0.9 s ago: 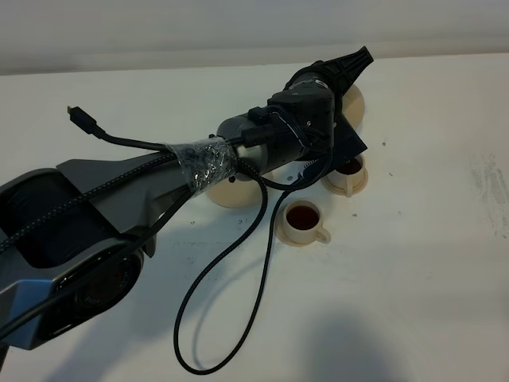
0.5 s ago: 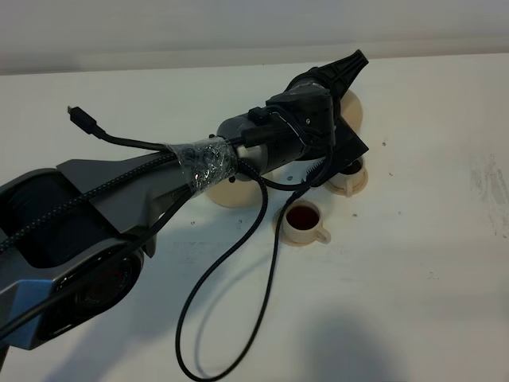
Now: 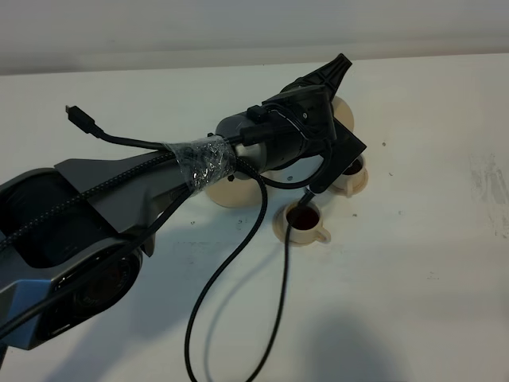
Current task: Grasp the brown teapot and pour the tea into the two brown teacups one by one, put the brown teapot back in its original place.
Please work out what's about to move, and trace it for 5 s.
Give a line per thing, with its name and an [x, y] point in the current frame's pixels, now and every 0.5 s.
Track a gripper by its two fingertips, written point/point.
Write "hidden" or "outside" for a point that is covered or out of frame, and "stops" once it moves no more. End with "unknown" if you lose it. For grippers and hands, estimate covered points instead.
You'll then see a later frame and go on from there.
brown teapot: [324, 121] [329, 125] [307, 132] [289, 150] [289, 155] [262, 130] [236, 136] [244, 162] [237, 164] [234, 167] [233, 168]
black robot gripper: [301, 111]/[308, 123] [300, 120]/[307, 131] [279, 131]/[285, 142] [258, 154]/[266, 164] [259, 160]/[267, 169] [232, 144]/[242, 150] [212, 154]/[222, 159] [219, 180]/[229, 185] [212, 183]/[222, 187] [209, 185]/[219, 190] [193, 179]/[234, 195]

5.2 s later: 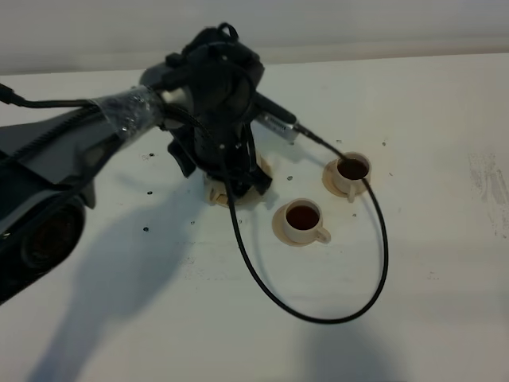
black robot gripper: [186, 175]/[241, 197] [158, 136]/[219, 166] [36, 262]/[93, 290] outside outside outside outside outside outside outside outside

